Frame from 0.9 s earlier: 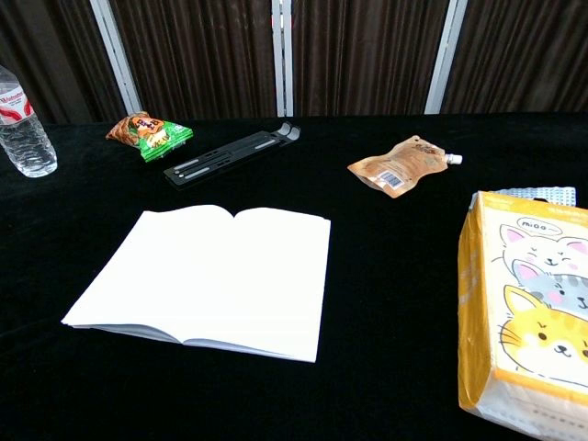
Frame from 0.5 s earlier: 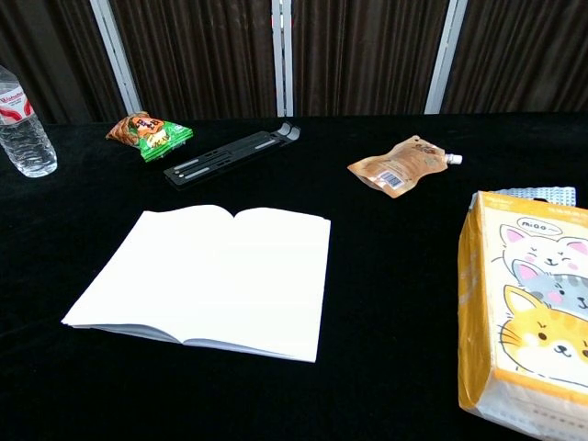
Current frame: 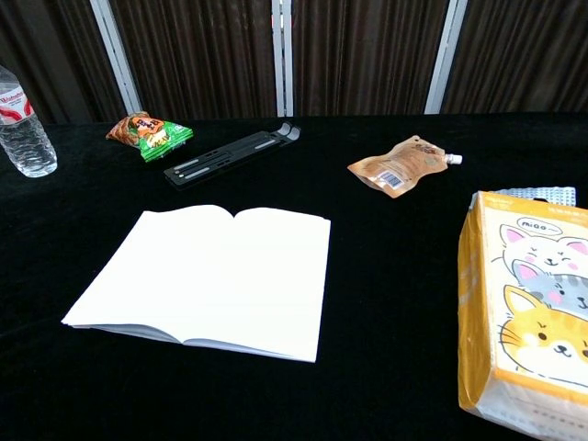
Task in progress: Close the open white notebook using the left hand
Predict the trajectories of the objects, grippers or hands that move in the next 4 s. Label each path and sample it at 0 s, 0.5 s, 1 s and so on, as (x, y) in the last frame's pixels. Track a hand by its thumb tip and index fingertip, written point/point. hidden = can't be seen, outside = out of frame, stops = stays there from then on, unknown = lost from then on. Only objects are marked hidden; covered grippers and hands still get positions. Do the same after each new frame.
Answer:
white notebook with yellow trim: (211, 278) (211, 278) (211, 278) (211, 277) (215, 273) (221, 265) (240, 267) (254, 270) (254, 270)
left robot hand: outside (31, 322)/(84, 204) (90, 341)/(141, 232) (101, 332)/(150, 235) (107, 317)/(154, 232) (116, 280)/(164, 205) (147, 251)/(198, 173) (135, 251)/(183, 148) (77, 273)/(119, 141)

